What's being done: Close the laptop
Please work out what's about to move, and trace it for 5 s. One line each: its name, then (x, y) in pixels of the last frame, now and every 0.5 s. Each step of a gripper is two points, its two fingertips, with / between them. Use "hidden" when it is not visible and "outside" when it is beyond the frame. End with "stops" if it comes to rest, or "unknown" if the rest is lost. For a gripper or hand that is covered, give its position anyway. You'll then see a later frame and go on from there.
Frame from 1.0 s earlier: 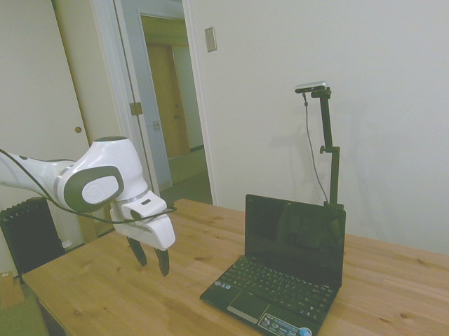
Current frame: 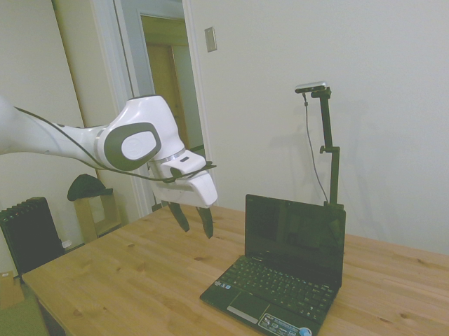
black laptop: (282, 270) (282, 270) (282, 270) (282, 270) (282, 270) (282, 270) (282, 270) (282, 270) (281, 270) (280, 272) (277, 277)
white robot gripper with black fingers: (187, 232)/(210, 238) (214, 211)/(239, 215) (241, 190)/(268, 192) (269, 179)/(297, 180) (288, 183)/(316, 186) (289, 189)/(316, 194) (293, 195)/(314, 200) (297, 203)/(306, 205) (291, 208)/(295, 209) (279, 211)/(282, 212) (264, 223)/(268, 223)

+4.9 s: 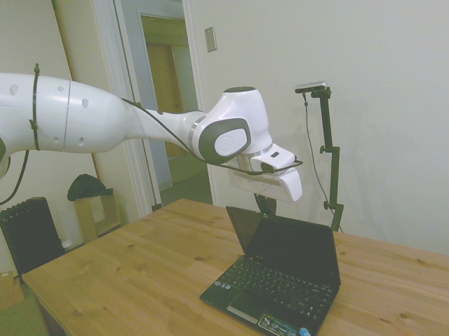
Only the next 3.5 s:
black laptop: (277, 276) (274, 283) (271, 290) (270, 294) (270, 294) (270, 293) (270, 293) (271, 297)
white robot gripper with black fingers: (268, 220)/(272, 220) (249, 233)/(252, 234) (229, 253)/(233, 254) (227, 282)/(230, 283) (222, 271)/(226, 272) (227, 251)/(231, 251) (239, 276)/(243, 277) (241, 303)/(245, 304)

